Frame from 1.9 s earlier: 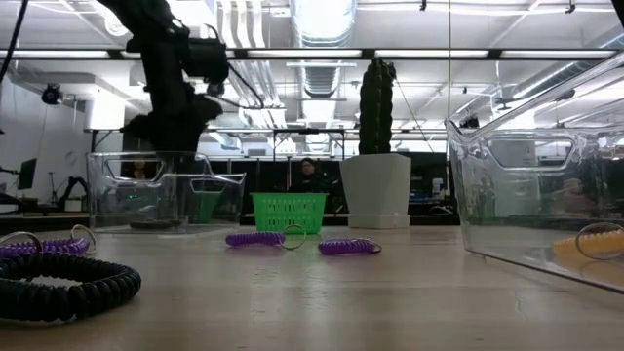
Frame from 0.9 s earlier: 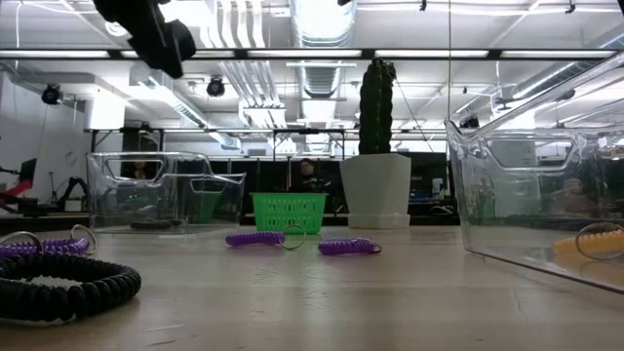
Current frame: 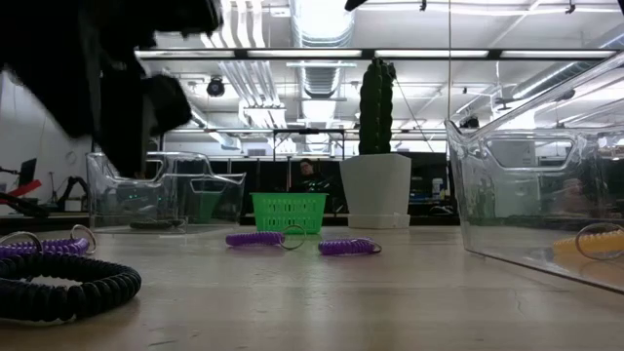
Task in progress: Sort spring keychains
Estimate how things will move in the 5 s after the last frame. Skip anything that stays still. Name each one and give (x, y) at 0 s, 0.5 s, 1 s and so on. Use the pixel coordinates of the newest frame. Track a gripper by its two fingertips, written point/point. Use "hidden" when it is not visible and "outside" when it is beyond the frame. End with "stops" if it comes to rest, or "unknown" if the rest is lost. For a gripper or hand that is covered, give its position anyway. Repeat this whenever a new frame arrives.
black spring keychain: (57, 285) (58, 285) (72, 280) (124, 236) (181, 123) (179, 116) (185, 159) (187, 199) (179, 216) stops
left gripper: (76, 137)/(132, 179) (83, 277)/(143, 272) (81, 285)/(146, 271) (139, 242)/(159, 238) (191, 119)/(199, 115) (178, 112)/(184, 110) (181, 153)/(187, 152) (182, 191)/(190, 190) (174, 208)/(188, 206) outside outside

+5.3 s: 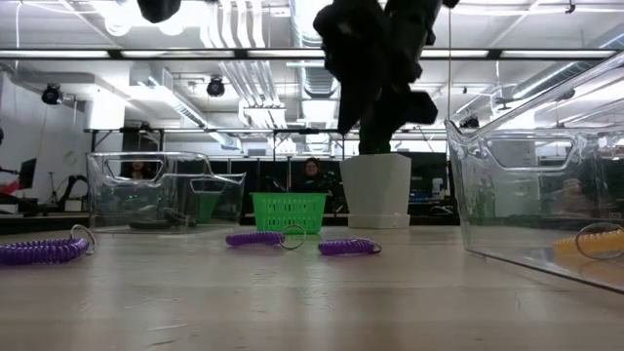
purple spring keychain: (349, 247) (349, 247) (354, 246) (361, 246) (350, 226) (326, 194) (303, 162) (295, 193) (287, 224) stops
right gripper: (342, 135)/(367, 149) (334, 206)/(355, 214) (340, 230)/(355, 233) (350, 241)/(358, 241) (342, 224)/(347, 222) (323, 187)/(328, 187) (303, 150)/(308, 151) (284, 146)/(293, 154) (265, 141)/(279, 156) (265, 165)/(276, 173) (264, 189)/(274, 189)

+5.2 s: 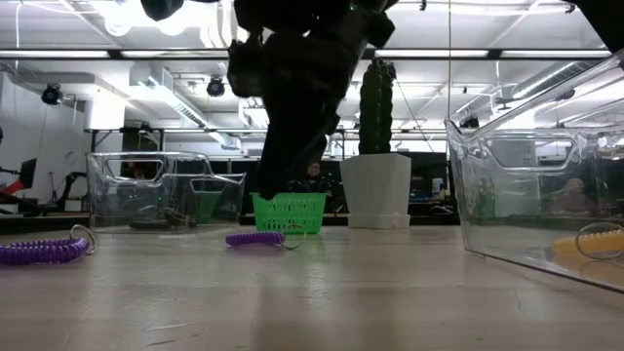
purple spring keychain: (260, 239) (260, 239) (260, 239) (271, 240) (283, 239) (268, 138) (288, 140) (296, 178) (284, 216) (281, 224) (281, 224)
right gripper: (264, 199)/(273, 196) (264, 217)/(271, 215) (263, 233)/(269, 233) (270, 241)/(276, 239) (280, 243)/(286, 240) (267, 134)/(273, 134) (284, 136)/(290, 136) (290, 177)/(297, 177) (262, 149)/(279, 161) (243, 44)/(258, 67) outside

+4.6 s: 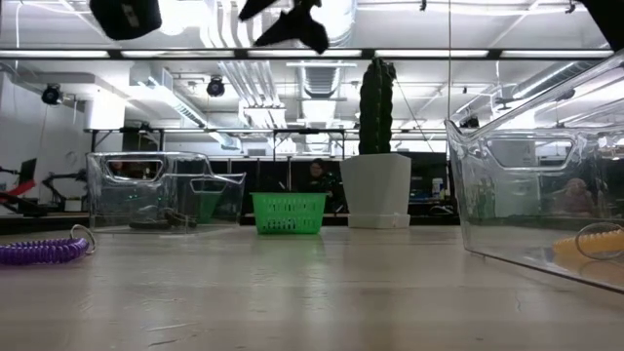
purple spring keychain: (43, 251) (43, 251) (43, 251) (41, 250) (41, 250) (46, 250) (84, 179) (177, 4) hidden hidden hidden
left gripper: outside (18, 115)/(59, 145) (0, 239)/(4, 239) (0, 239)/(3, 236) (0, 244)/(39, 241) (21, 255)/(49, 250) (73, 185)/(87, 182) (168, 0)/(179, 0) outside outside outside

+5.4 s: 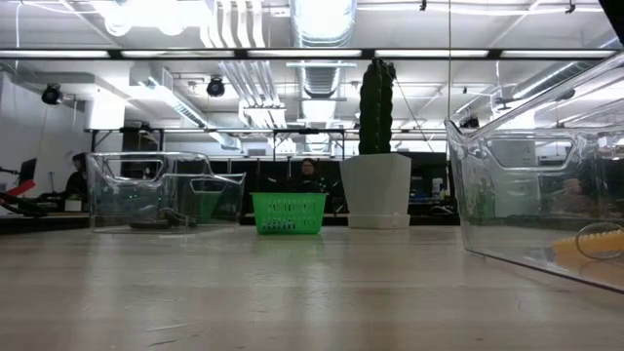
purple spring keychain: hidden (247, 8) (272, 96) (288, 159) (289, 183) (289, 203) (289, 219) stops
left gripper: outside outside outside outside outside outside outside outside (125, 3)/(127, 3) (127, 15)/(128, 17) (129, 28)/(129, 31)
right gripper: outside (257, 6)/(263, 6) (279, 92)/(284, 93) (292, 155)/(297, 156) (282, 157)/(287, 159) (260, 122)/(265, 124) (245, 84)/(250, 87) (284, 30)/(287, 34) (377, 15)/(379, 20) (417, 27)/(419, 32) (458, 38)/(459, 43)

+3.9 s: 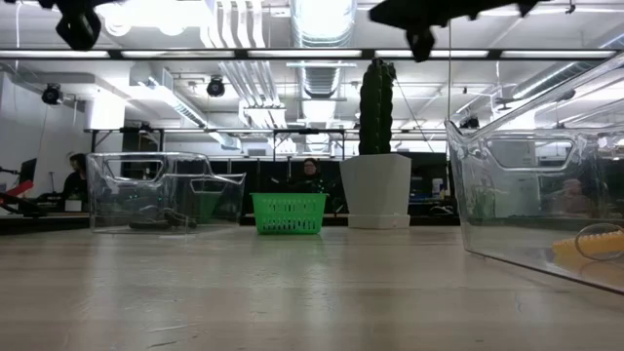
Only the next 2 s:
left gripper: (125, 0)/(127, 0) (127, 13)/(128, 14) (129, 25)/(129, 29) (131, 38)/(130, 43) (133, 55)/(132, 59)
right gripper: (369, 13)/(371, 18) (409, 24)/(411, 29) (450, 36)/(451, 41) (490, 48)/(491, 53) (494, 67)/(495, 73)

